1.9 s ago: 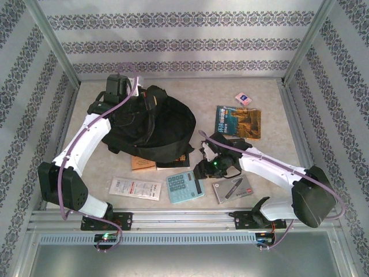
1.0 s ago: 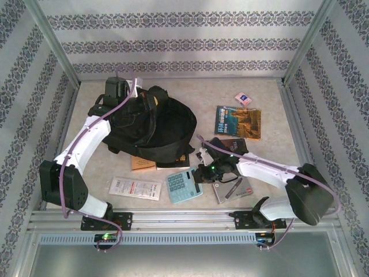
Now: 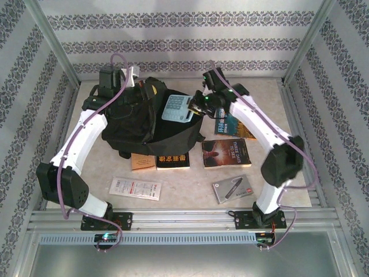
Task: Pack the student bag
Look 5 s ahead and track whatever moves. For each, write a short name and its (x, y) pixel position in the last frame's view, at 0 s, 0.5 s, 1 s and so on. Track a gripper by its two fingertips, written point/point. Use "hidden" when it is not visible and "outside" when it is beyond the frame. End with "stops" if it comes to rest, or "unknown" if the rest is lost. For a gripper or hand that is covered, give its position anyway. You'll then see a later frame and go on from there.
small pink eraser: (243, 99) (243, 99) (243, 99) (243, 99) (243, 99) (243, 99) (243, 97) (241, 91) (239, 85) (219, 89) (182, 116)
robot's left gripper: (155, 91)/(155, 91) (158, 92)/(158, 91) (154, 85)/(155, 84) (155, 96)/(155, 95) (157, 103)/(157, 103) (157, 103)/(157, 103) (159, 103)/(159, 103) (159, 105)/(159, 104) (157, 104)/(158, 104) (155, 100)/(156, 99) (150, 92)/(150, 91)
robot's right gripper: (190, 109)/(192, 110) (157, 119)/(160, 121) (143, 106)/(151, 114) (171, 115)/(182, 119) (225, 126)/(238, 133) (231, 82)/(249, 87) (236, 99)/(253, 102) (237, 97)/(251, 101) (238, 96)/(246, 98) (221, 71)/(229, 73) (178, 115)/(185, 118)

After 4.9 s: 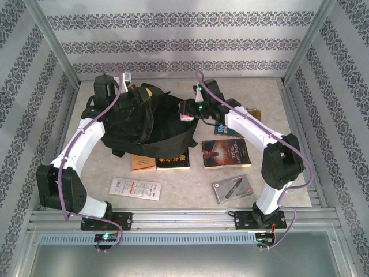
black backpack: (149, 123) (146, 121) (147, 124) (149, 127) (150, 130) stops
small pink eraser: (186, 115) (163, 120) hidden hidden hidden hidden hidden hidden hidden hidden hidden
gray pen box: (232, 189) (232, 189) (232, 189) (232, 189) (232, 189) (232, 189) (225, 186) (213, 181) (209, 180) (205, 181) (203, 180)
robot's left gripper: (151, 94)/(151, 93) (151, 89)/(151, 89) (150, 86)/(151, 86) (150, 99)/(150, 98) (155, 110)/(156, 110) (157, 112)/(158, 112) (157, 112)/(158, 112) (157, 113)/(157, 113) (177, 127)/(177, 127) (174, 136)/(183, 135) (173, 138)/(187, 144)
robot's right gripper: (182, 109)/(189, 110) (157, 113)/(165, 119) (141, 107)/(151, 117) (156, 113)/(167, 116) (193, 126)/(212, 127) (215, 175)/(232, 175) (211, 186)/(228, 188) (191, 172)/(207, 175) (217, 165)/(235, 173) (205, 174)/(223, 180) (206, 172)/(224, 176)

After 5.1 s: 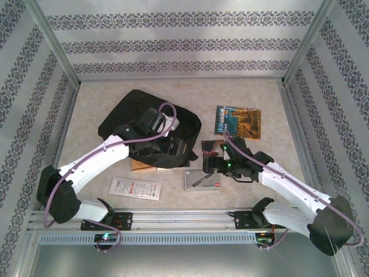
gray pen box: (202, 180) (202, 180) (203, 178) (210, 182) (209, 184) (210, 183) (215, 168) (211, 175) (209, 179) stops
robot's left gripper: (170, 143)/(184, 148) (157, 144)/(171, 149) (155, 147)/(168, 151) (156, 147)/(170, 150) (156, 147)/(170, 150) (156, 146)/(169, 150) (157, 146)/(171, 149) (159, 146)/(172, 149) stops
robot's right gripper: (206, 168)/(224, 171) (190, 172)/(208, 164) (192, 172)/(209, 163) (201, 172)/(220, 173) (197, 180)/(216, 171) (199, 185)/(213, 170) (203, 174)/(221, 165) (196, 174)/(217, 173) (193, 179)/(213, 172) (199, 178)/(216, 167) (200, 181)/(217, 170)

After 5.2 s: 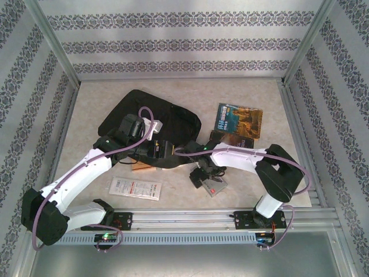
gray pen box: (209, 179) (208, 177) (198, 169) (195, 167) (194, 166) (193, 154) (181, 134) (182, 126) (181, 123) (193, 125) (209, 129)
robot's left gripper: (161, 147)/(173, 150) (159, 144)/(172, 146) (172, 148)/(183, 146) (184, 152)/(193, 148) (189, 153)/(194, 151) (185, 146)/(188, 144) (170, 128)/(172, 125) (170, 122)/(170, 118) (171, 120)/(170, 115) (166, 124)/(170, 117) (158, 122)/(172, 124)
robot's right gripper: (200, 183)/(216, 172) (200, 178)/(212, 171) (195, 170)/(207, 162) (191, 168)/(203, 160) (188, 166)/(200, 158) (187, 164)/(204, 153) (194, 135)/(208, 142) (187, 126)/(190, 137) (191, 124)/(191, 128) (205, 126)/(206, 130) (221, 130)/(223, 134)

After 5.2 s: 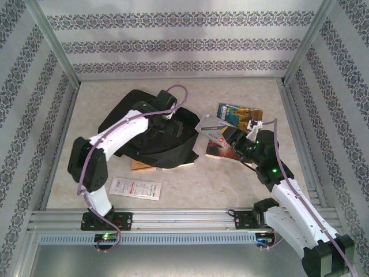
gray pen box: (215, 130) (214, 130) (212, 130) (197, 126) (185, 122) (183, 122) (181, 126) (173, 128) (155, 125) (141, 130) hidden
robot's left gripper: (162, 126)/(177, 131) (160, 129)/(166, 133) (161, 117)/(161, 117) (160, 110)/(162, 111) (158, 110)/(173, 112) (157, 111)/(172, 114) (167, 117)/(167, 117) (159, 106)/(160, 107) (160, 106)/(161, 106) (157, 99)/(158, 99) (155, 106)/(156, 106)
robot's right gripper: (222, 130)/(225, 134) (221, 130)/(223, 134) (219, 129)/(222, 133) (200, 122)/(204, 126) (192, 118)/(195, 122) (190, 118)/(192, 122) (190, 120)/(192, 124) (181, 129)/(184, 133) (157, 116)/(160, 121) (135, 118)/(143, 128) (154, 129)/(165, 131)

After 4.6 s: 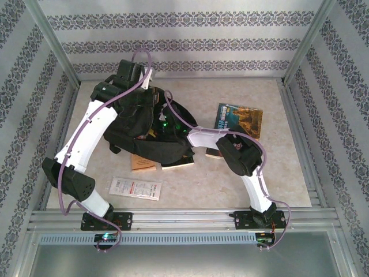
flat white stationery packet: (135, 188) (135, 188) (134, 188) (134, 188) (133, 188) (142, 183) (155, 179) (157, 178) (158, 178) (157, 179) (155, 181)
robot's left gripper: (155, 98)/(156, 98) (157, 110)/(158, 110) (163, 121)/(163, 121) (164, 121)/(164, 121) (164, 121)/(164, 121) (164, 121)/(165, 120) (159, 122)/(169, 120) (137, 128)/(150, 124) (127, 171)/(134, 161) (133, 180)/(139, 169) (136, 178)/(141, 167)
robot's right gripper: (137, 120)/(147, 130) (160, 132)/(171, 132) (158, 182)/(164, 164) (143, 196)/(148, 177) (147, 197)/(150, 180) (152, 193)/(154, 184) (170, 186)/(172, 180) (169, 185)/(170, 182) (168, 186)/(169, 183) (167, 187)/(168, 185) (167, 189)/(168, 186)

